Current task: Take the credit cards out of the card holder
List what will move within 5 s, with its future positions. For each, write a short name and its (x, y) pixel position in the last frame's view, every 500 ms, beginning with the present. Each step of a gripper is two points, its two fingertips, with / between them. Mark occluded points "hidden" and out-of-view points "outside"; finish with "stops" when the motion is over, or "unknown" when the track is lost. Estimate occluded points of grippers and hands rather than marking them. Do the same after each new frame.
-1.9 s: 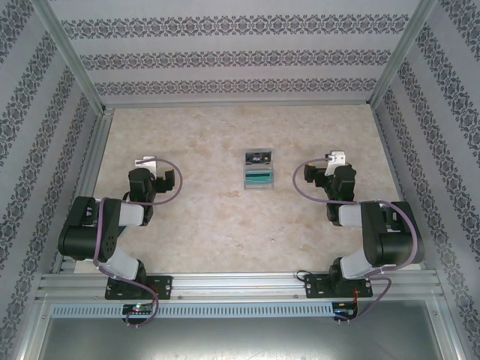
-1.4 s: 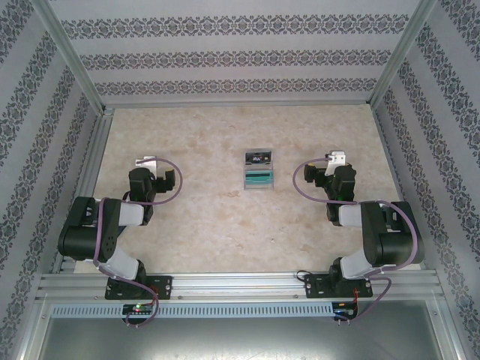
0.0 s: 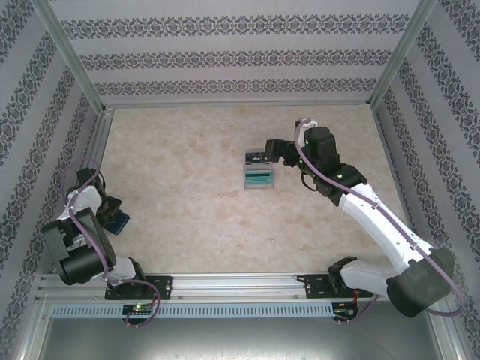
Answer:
dark blue card holder: (115, 221) (140, 214) (161, 208) hidden hidden (170, 198) (173, 197) (175, 198) (187, 201) (205, 206) (212, 208)
robot's left gripper: (98, 235)/(112, 213) (119, 216)/(133, 198) (159, 218)/(177, 204) (170, 226)/(188, 212) (147, 224)/(163, 207) (150, 218)/(167, 203) (154, 199)/(172, 184) (155, 196)/(172, 183) (185, 198)/(204, 191) (192, 194)/(215, 184) (147, 217)/(168, 198)
robot's right gripper: (270, 144)/(296, 146) (273, 151)/(300, 151) (270, 163)/(296, 162) (261, 180)/(289, 177) (262, 181)/(289, 178) (264, 179)/(292, 176) (265, 179)/(293, 176) (267, 178)/(295, 176) (267, 179)/(295, 177) (251, 189)/(276, 182) (217, 197)/(227, 191)

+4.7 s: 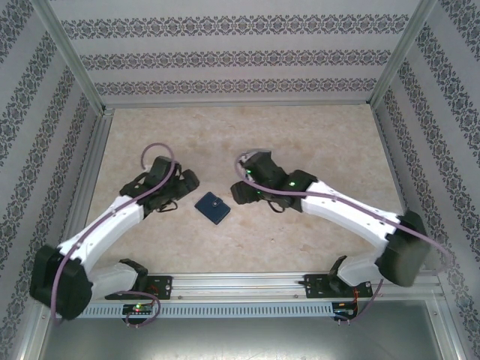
robot's left gripper: (171, 196)/(194, 182) (143, 223)/(163, 203) (142, 226)/(163, 206) (143, 226)/(163, 206) (159, 218)/(174, 204) (197, 209)/(197, 209) (208, 211)/(208, 210) (199, 214)/(205, 210) (166, 201)/(184, 188) (172, 206)/(188, 195) (196, 207)/(207, 200)
robot's right gripper: (237, 191)/(256, 184) (211, 202)/(219, 196) (209, 207)/(217, 200) (212, 207)/(217, 203) (216, 204)/(216, 204) (215, 201)/(216, 201) (214, 203)/(214, 203) (219, 200)/(220, 200) (205, 189)/(205, 189) (230, 196)/(230, 196) (248, 208)/(248, 208)

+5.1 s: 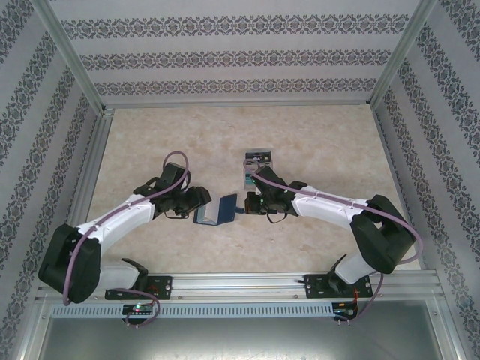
robot's left gripper: (198, 207)/(209, 201) (205, 213)/(216, 208) (222, 209)/(234, 205) (221, 208)/(233, 205) (201, 209)/(213, 204) (204, 211)/(215, 206) (206, 214)/(217, 209) (204, 213)/(216, 209) (207, 215)/(219, 210) (210, 213)/(224, 207) (205, 212)/(219, 207)

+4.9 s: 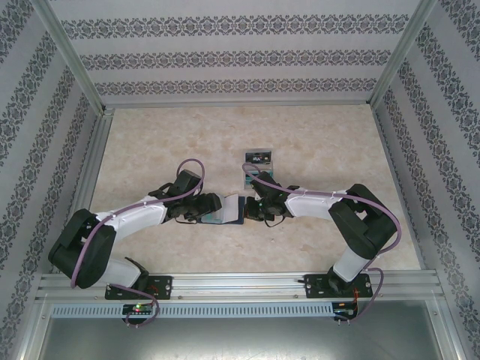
dark blue card holder: (222, 209) (222, 209) (223, 209) (227, 209) (232, 210) (237, 210) (234, 209) (231, 208) stops
teal credit card: (213, 210) (214, 210) (214, 210) (219, 210) (224, 210) (229, 210) (227, 210) (224, 209) stops
robot's left gripper: (204, 212)/(219, 206) (210, 213)/(224, 207) (212, 212)/(228, 206) (231, 205)/(246, 200) (244, 207)/(257, 204) (252, 201)/(265, 198) (251, 205)/(264, 202) (246, 199)/(262, 195) (221, 195)/(234, 191) (211, 209)/(219, 206) (210, 215)/(217, 212)
robot's right gripper: (246, 215)/(246, 215) (246, 215)/(246, 215) (246, 215)/(246, 215) (248, 215)/(249, 216) (257, 214)/(261, 215) (267, 215)/(269, 216) (250, 215)/(250, 215) (253, 216)/(254, 217) (246, 210)/(247, 210) (239, 209)/(239, 209) (231, 205)/(233, 206)

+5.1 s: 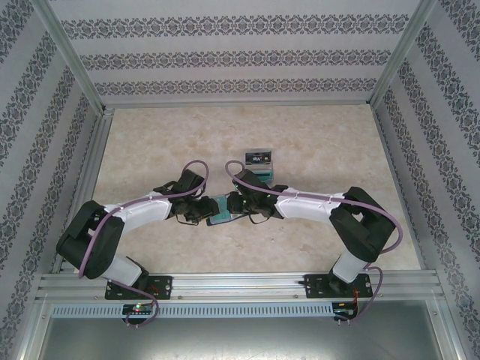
robot's left gripper: (209, 216)/(217, 213) (209, 218)/(217, 215) (209, 218)/(217, 215) (210, 217)/(216, 215) (211, 217)/(216, 215) (212, 216)/(217, 214) (212, 216)/(217, 214) (213, 207)/(219, 206) (217, 209)/(220, 208) stops
robot's right gripper: (230, 205)/(232, 205) (224, 194)/(227, 195) (229, 202)/(233, 202) (230, 209)/(233, 209) stops

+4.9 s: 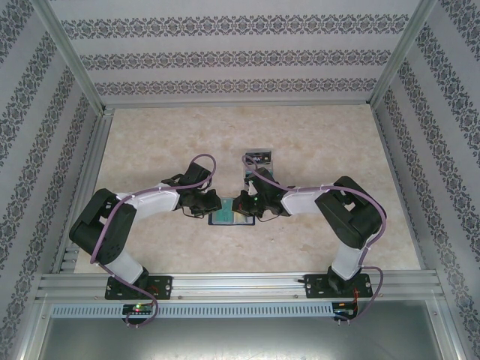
teal credit card: (224, 211) (225, 211) (225, 211) (224, 211) (224, 211) (224, 211) (227, 211) (232, 211) (240, 209) (248, 207) hidden
robot's left gripper: (217, 209)/(220, 208) (217, 209)/(220, 208) (218, 209)/(219, 209) (218, 209)/(219, 209) (215, 209)/(222, 206) (212, 212)/(216, 211) (213, 213)/(214, 212) (213, 213)/(213, 213) (213, 213)/(213, 213) (212, 212)/(213, 212) (211, 195)/(220, 193)
robot's right gripper: (232, 210)/(232, 210) (238, 210)/(238, 210) (233, 209)/(234, 210) (231, 210)/(233, 211) (231, 210)/(231, 210) (232, 210)/(232, 210) (236, 210)/(237, 210) (233, 209)/(237, 211) (237, 209)/(238, 209) (253, 206)/(254, 206) (267, 179)/(267, 179)

